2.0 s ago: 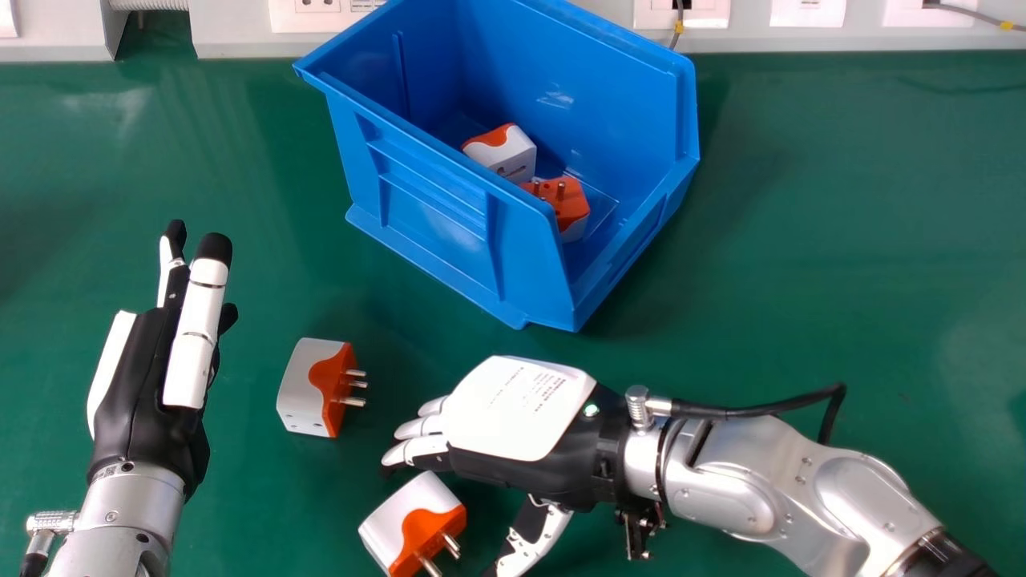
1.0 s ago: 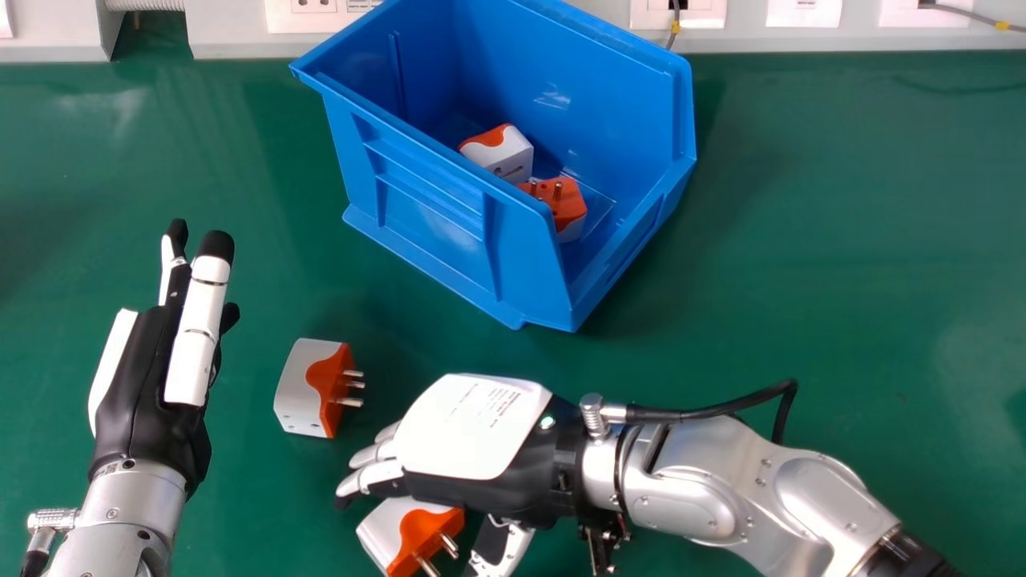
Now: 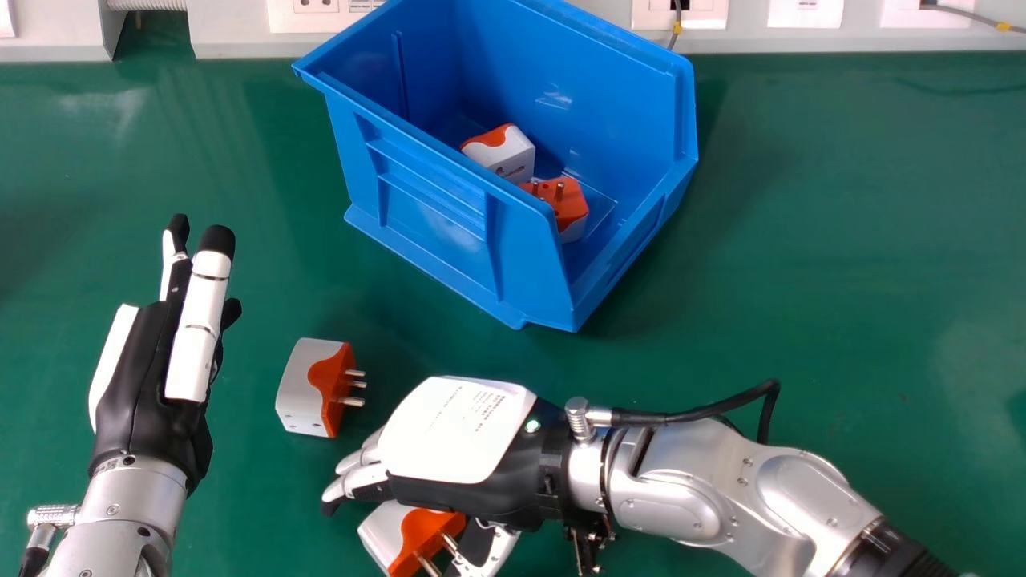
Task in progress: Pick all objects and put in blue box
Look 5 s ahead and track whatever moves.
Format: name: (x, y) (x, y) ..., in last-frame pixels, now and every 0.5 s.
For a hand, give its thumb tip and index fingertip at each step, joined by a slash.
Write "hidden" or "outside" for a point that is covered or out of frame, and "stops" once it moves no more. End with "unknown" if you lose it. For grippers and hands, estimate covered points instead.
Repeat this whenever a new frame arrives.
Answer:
white and orange plug adapter: (412, 529) (413, 526) (411, 523) (405, 517) (409, 508) (424, 491) (487, 453) (585, 394) (684, 336) (718, 236) (655, 137)
right robot hand: (449, 575)/(325, 510) (454, 575)/(333, 508) (442, 575)/(332, 504) (434, 574)/(340, 507) (447, 573)/(356, 495) (466, 565)/(381, 474) (515, 530)/(445, 428) (592, 476)/(544, 359) (670, 422)/(643, 290) (691, 323)/(681, 187) (634, 221)/(623, 90)

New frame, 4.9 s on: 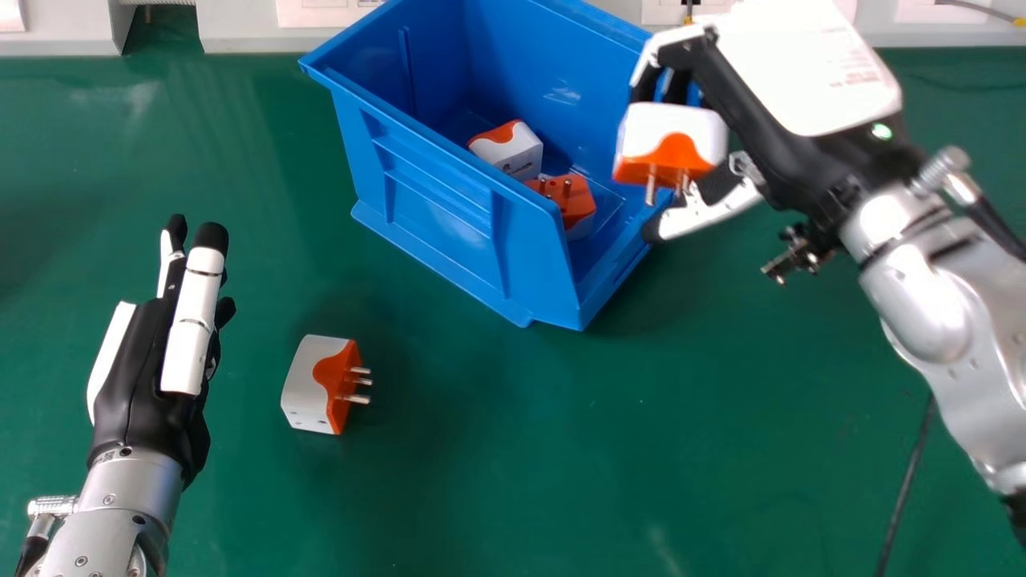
white and orange plug adapter: (670, 147) (596, 93) (539, 64) (535, 84) (532, 104) (518, 129) (494, 159) (490, 166) (489, 168) stops
white and orange plug adapter: (507, 152) (505, 149) (507, 147) (505, 149) (504, 150) (496, 140) (483, 124) (482, 121) (481, 123) stops
right robot hand: (648, 232)/(636, 101) (582, 175)/(567, 48) (540, 141)/(516, 19) (543, 160)/(513, 43) (546, 178)/(511, 67) (538, 174)/(500, 57) (524, 157)/(484, 25) (549, 147)/(545, 9) (611, 153)/(655, 0) (694, 303)/(771, 45) (675, 420)/(726, 212)

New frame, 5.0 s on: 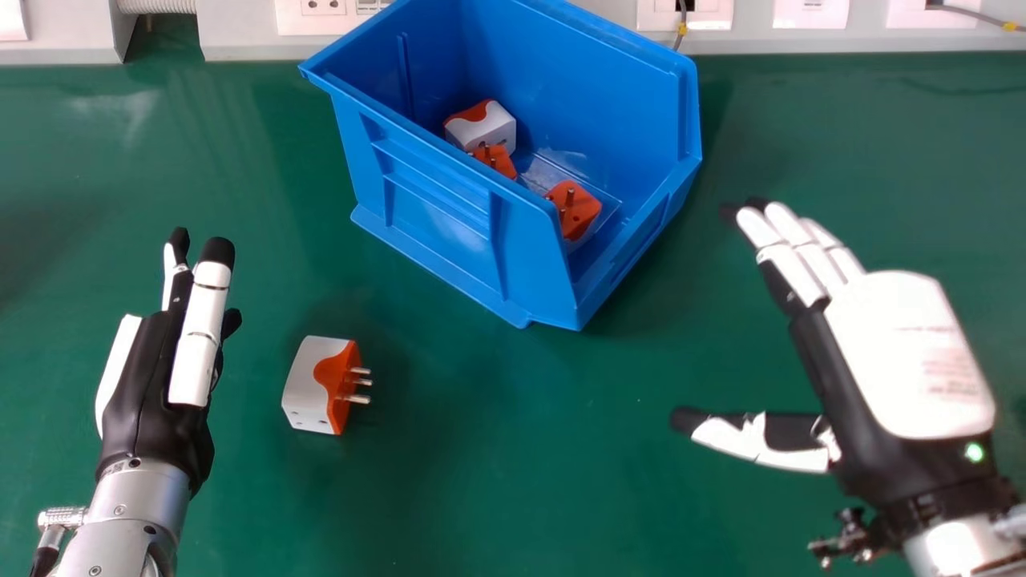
left robot hand: (232, 316)/(220, 245) (229, 313)/(213, 245) (221, 322)/(204, 255) (203, 320)/(192, 254) (185, 318)/(181, 253) (176, 317)/(175, 252) (177, 313)/(176, 246) (178, 308)/(178, 240) (180, 304)/(180, 237) stops
right robot hand: (675, 420)/(726, 212) (572, 519)/(587, 308) (470, 575)/(438, 420) (391, 519)/(351, 378) (312, 461)/(263, 336) (324, 473)/(216, 335) (353, 475)/(217, 349) (382, 478)/(218, 362) (401, 451)/(224, 362) (407, 439)/(232, 368) (405, 438)/(242, 378)

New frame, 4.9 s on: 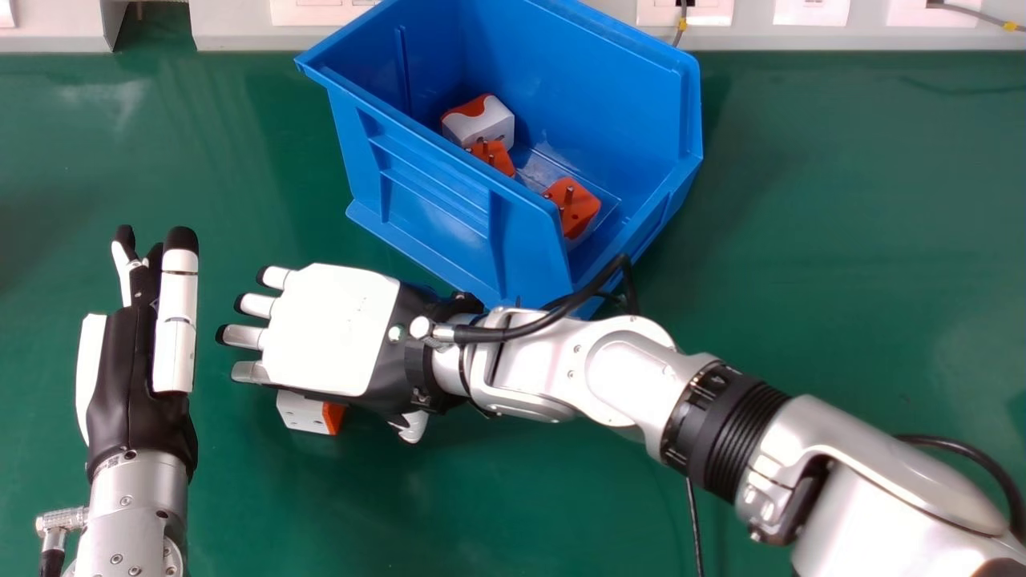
white and orange plug adapter: (317, 385) (317, 385) (314, 385) (314, 385) (316, 386) (324, 392) (332, 398) (340, 407) (357, 410) stops
right robot hand: (404, 436)/(240, 375) (407, 447)/(250, 389) (406, 449)/(244, 383) (406, 450)/(238, 381) (404, 451)/(238, 381) (387, 453)/(256, 388) (370, 455)/(275, 395) (368, 465)/(287, 404) (373, 482)/(299, 411) stops

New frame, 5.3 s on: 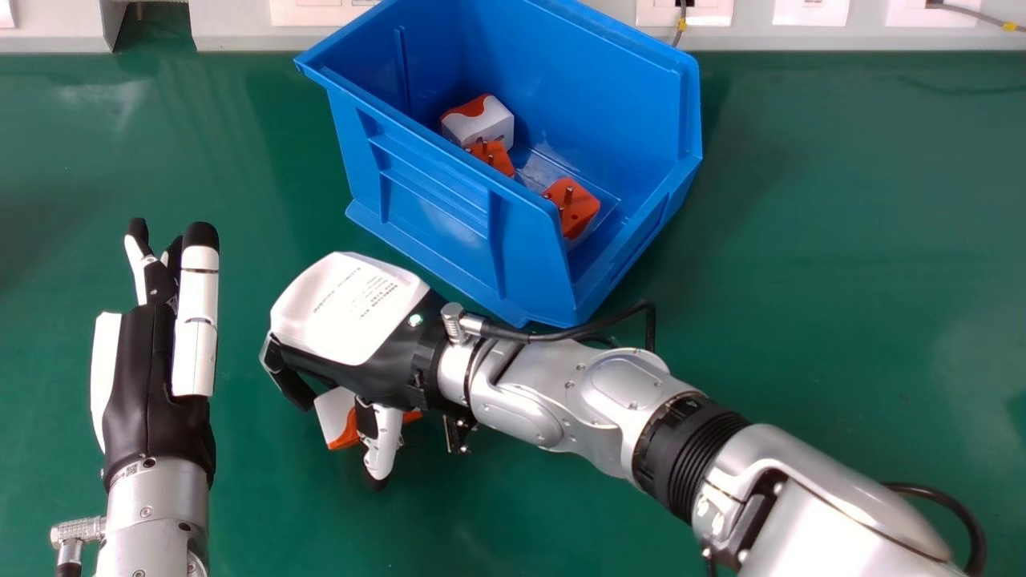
white and orange plug adapter: (364, 404) (369, 396) (375, 386) (361, 391) (366, 400) (372, 409) (379, 421) (392, 444) (405, 467) (436, 473) (479, 468)
left robot hand: (202, 298)/(202, 229) (202, 297)/(202, 228) (202, 295)/(202, 226) (204, 295)/(204, 226) (201, 293)/(201, 224) (198, 290)/(198, 221) (195, 288)/(195, 220) (190, 288)/(191, 220) (185, 287)/(187, 220) stops
right robot hand: (375, 482)/(306, 404) (383, 471)/(313, 396) (386, 460)/(321, 385) (359, 468)/(301, 380) (358, 481)/(305, 384) (357, 494)/(308, 388) (358, 510)/(313, 395) (371, 534)/(326, 413) (383, 558)/(338, 432) (411, 564)/(373, 434) (449, 559)/(422, 426)

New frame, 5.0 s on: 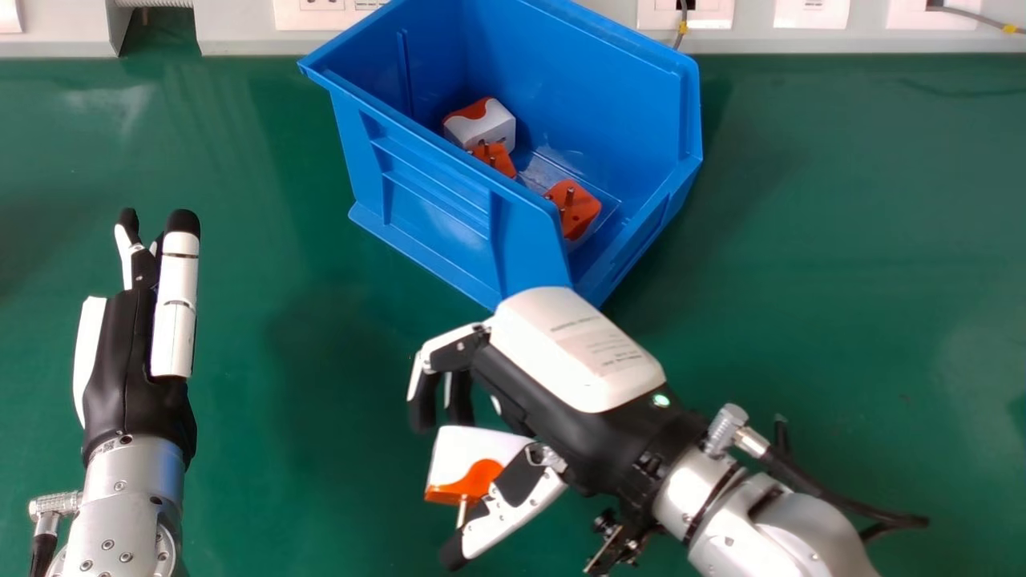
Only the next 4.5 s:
white and orange plug adapter: (479, 468) (526, 445) (582, 414) (635, 352) (673, 260) (641, 175) (563, 96) (559, 67) (565, 97) (545, 141)
left robot hand: (181, 285)/(183, 216) (178, 286)/(182, 218) (171, 288)/(174, 219) (168, 288)/(170, 219) (166, 287)/(169, 217) (165, 287)/(167, 218) (164, 288)/(165, 220) (165, 310)/(155, 228) stops
right robot hand: (449, 559)/(422, 426) (492, 529)/(471, 401) (545, 494)/(532, 370) (594, 427)/(588, 309) (634, 327)/(628, 219) (607, 242)/(596, 138) (535, 168)/(516, 64) (535, 139)/(515, 33) (550, 130)/(520, 20) (535, 117)/(500, 0)

